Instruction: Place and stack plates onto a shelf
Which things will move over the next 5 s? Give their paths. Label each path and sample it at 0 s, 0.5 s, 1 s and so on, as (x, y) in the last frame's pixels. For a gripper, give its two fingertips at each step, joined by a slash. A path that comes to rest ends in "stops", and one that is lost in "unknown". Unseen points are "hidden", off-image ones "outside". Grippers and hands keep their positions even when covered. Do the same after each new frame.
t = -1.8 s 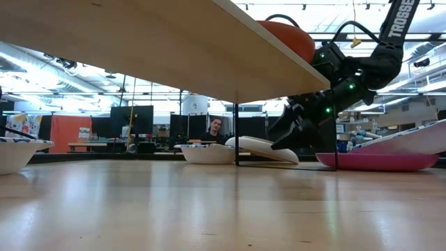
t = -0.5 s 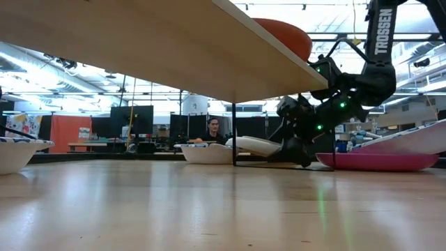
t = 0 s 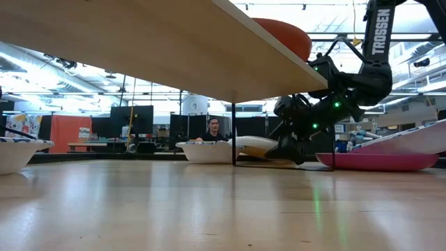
beige plate: (261, 149) (261, 149) (262, 146) (264, 146) (269, 146) (270, 145) (273, 143) (277, 140) (280, 138) (275, 126) (280, 109)
robot's right gripper: (265, 154)/(270, 136) (267, 152)/(271, 141) (265, 148)/(269, 138) (267, 149)/(271, 137) (267, 146)/(271, 134) (267, 144)/(272, 133) (269, 139)/(276, 129) (273, 136)/(279, 127) (276, 125)/(282, 118) (281, 110)/(283, 108) (286, 94)/(288, 92)

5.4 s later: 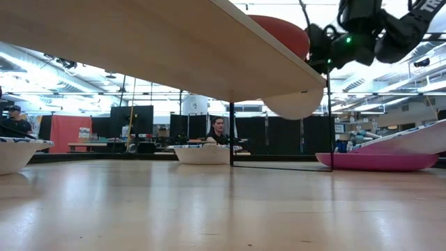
beige plate: (292, 86) (295, 51) (284, 17) (270, 2) hidden (263, 1) (266, 9) (267, 19) (274, 28) (281, 32) (279, 36)
robot's right gripper: (298, 71)/(300, 69) (309, 43)/(312, 42) (302, 13)/(304, 15) outside/(287, 0) outside outside/(254, 1) (252, 22)/(253, 26) (256, 32)/(256, 38) (256, 32)/(257, 39) (254, 30)/(256, 44) (250, 36)/(254, 57)

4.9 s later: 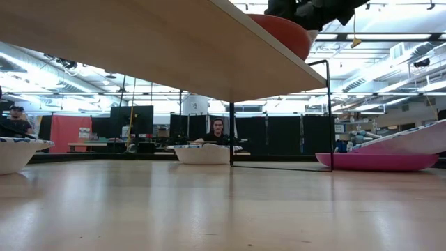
beige plate: (279, 36) hidden hidden (270, 26) stops
robot's left gripper: (129, 14)/(130, 5) (129, 14)/(130, 5) (129, 14)/(130, 5) (130, 14)/(130, 5) (134, 21)/(136, 14) (149, 42)/(153, 36) (167, 83)/(172, 78) (163, 125)/(170, 120) (164, 142)/(171, 137) (171, 150)/(178, 144) (171, 159)/(178, 153)
robot's right gripper: (251, 32)/(255, 54) (241, 14)/(242, 37) (240, 6)/(240, 29) (241, 11)/(241, 33) (257, 6)/(255, 27) (261, 18)/(261, 36) (264, 24)/(263, 42) (264, 27)/(264, 44) (264, 27)/(264, 44) (264, 30)/(265, 47) (265, 32)/(265, 48)

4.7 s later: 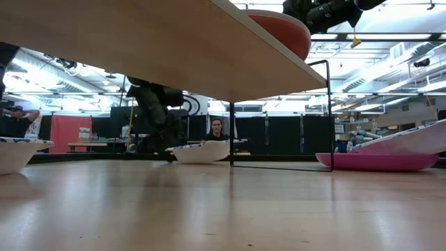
blue-patterned paper bowl: (202, 152) (201, 151) (200, 149) (199, 149) (194, 128) (184, 91) hidden hidden hidden hidden hidden
robot's left gripper: (170, 158)/(178, 153) (170, 159)/(178, 154) (173, 157)/(176, 155) (174, 152)/(175, 152) (172, 130)/(172, 130) (165, 96)/(165, 96) (154, 56)/(154, 55) (137, 33)/(137, 32) (121, 0)/outside outside outside

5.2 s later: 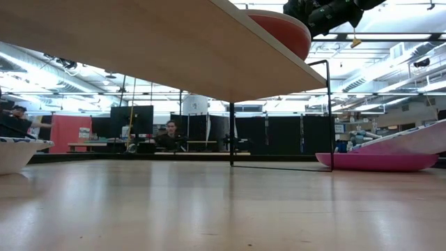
robot's left gripper: outside outside outside outside outside outside outside outside outside (60, 37)/(57, 29) (45, 84)/(39, 79)

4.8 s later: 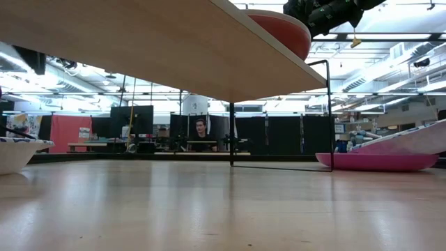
blue-patterned paper bowl: (10, 155) (10, 155) (10, 155) (10, 155) (10, 155) (10, 155) (10, 155) (13, 154) (21, 151) (41, 140) (60, 128)
robot's left gripper: (43, 69)/(38, 63) (49, 100)/(44, 94) (47, 116)/(43, 109) (46, 116)/(44, 109) (43, 117)/(40, 110) (30, 130)/(24, 123) (29, 143)/(23, 137) (18, 151)/(12, 147) (12, 148)/(11, 147) outside (24, 131)/(24, 131)

